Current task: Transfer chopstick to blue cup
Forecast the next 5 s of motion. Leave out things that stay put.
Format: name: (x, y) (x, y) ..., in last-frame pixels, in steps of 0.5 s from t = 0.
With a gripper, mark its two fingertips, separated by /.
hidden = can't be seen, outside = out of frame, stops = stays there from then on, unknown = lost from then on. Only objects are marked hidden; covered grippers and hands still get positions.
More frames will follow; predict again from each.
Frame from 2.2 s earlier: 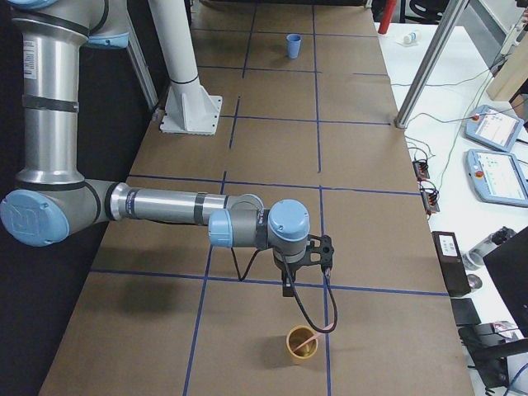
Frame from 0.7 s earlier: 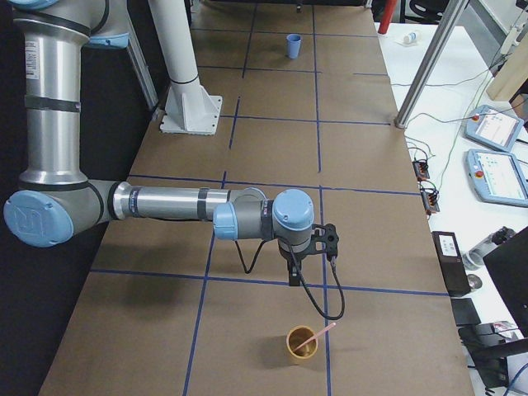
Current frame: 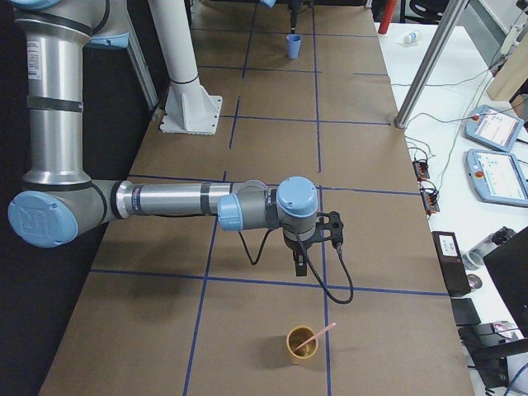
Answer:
blue cup: (294, 46) (294, 46) (294, 45) (294, 45) (294, 57) (290, 80) (288, 97) (287, 105) stops
robot's left gripper: (292, 29)/(292, 35) (290, 36)/(289, 42) (291, 40)/(291, 44) (293, 41)/(293, 41) (295, 44)/(295, 44) (286, 75)/(286, 75) (286, 94)/(286, 95) (285, 98)/(285, 100) (292, 83)/(295, 91) (302, 50)/(304, 59) (304, 44)/(306, 53)
robot's right gripper: (299, 241)/(301, 270) (298, 241)/(300, 270) (298, 242)/(300, 272) (298, 243)/(297, 272) (296, 238)/(296, 267) (296, 237)/(296, 267) (296, 237)/(296, 266) (296, 237)/(295, 267) (296, 239)/(295, 268) (292, 254)/(291, 285) (304, 285)/(306, 320)

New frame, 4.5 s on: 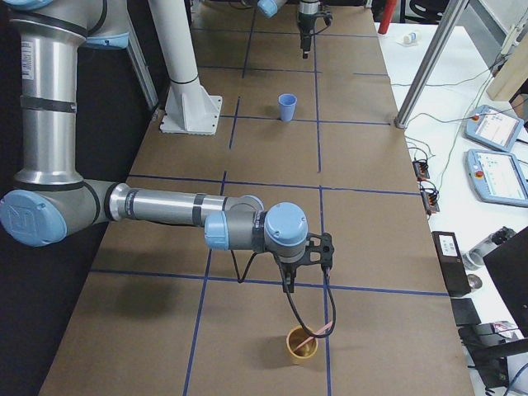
pink chopstick: (314, 336) (314, 336) (314, 336) (314, 336) (314, 336) (315, 336) (316, 333) (319, 326) (324, 311) (338, 255) (346, 201)
robot's left gripper: (302, 51)/(304, 60) (304, 44)/(306, 53) (304, 44)/(306, 53) (304, 43)/(306, 52) (304, 44)/(306, 53) (304, 44)/(306, 53) (304, 44)/(306, 53) (304, 44)/(306, 53) (304, 44)/(306, 53) (303, 44)/(305, 53) (307, 39)/(308, 48)
robot's right gripper: (292, 252)/(290, 283) (303, 284)/(304, 318) (311, 302)/(313, 337) (318, 307)/(321, 343) (323, 313)/(327, 347) (323, 319)/(325, 342) (328, 324)/(329, 328) (337, 321)/(338, 325) (340, 308)/(341, 312) (359, 256)/(360, 260) (375, 187)/(376, 190)

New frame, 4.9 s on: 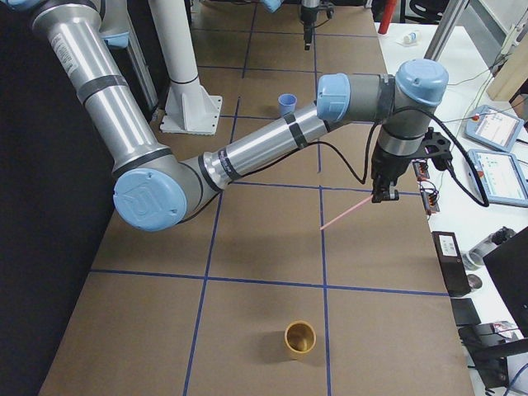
pink chopstick: (348, 211) (337, 165) (326, 119) (314, 82) (303, 80) (295, 80) (294, 84) (295, 89) (297, 94) stops
robot's left gripper: (305, 42)/(306, 51) (317, 24)/(315, 34) (325, 11)/(322, 21) (328, 6)/(324, 17) (327, 7)/(324, 18) (327, 8)/(324, 18) (327, 8)/(324, 18) (327, 8)/(324, 18) outside/(323, 9) outside outside
robot's right gripper: (374, 201)/(375, 204) (364, 133)/(364, 136) (343, 90)/(343, 91) (322, 69)/(322, 71) (311, 65)/(311, 66) (302, 70)/(302, 71) (297, 74)/(298, 77) (297, 67)/(297, 78) (303, 77)/(304, 91) (315, 119)/(321, 135) (317, 180)/(324, 203)

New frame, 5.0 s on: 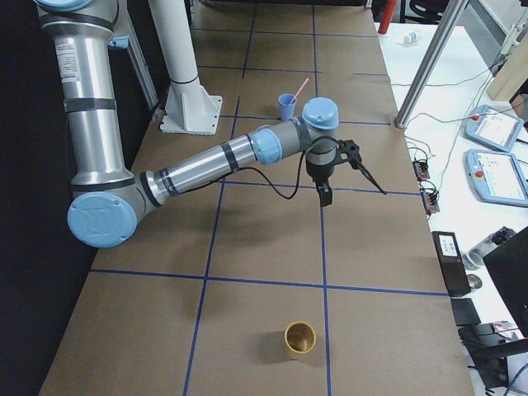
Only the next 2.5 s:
robot's right gripper: (315, 185)/(323, 208) (296, 235)/(301, 262) (290, 247)/(292, 275) stops

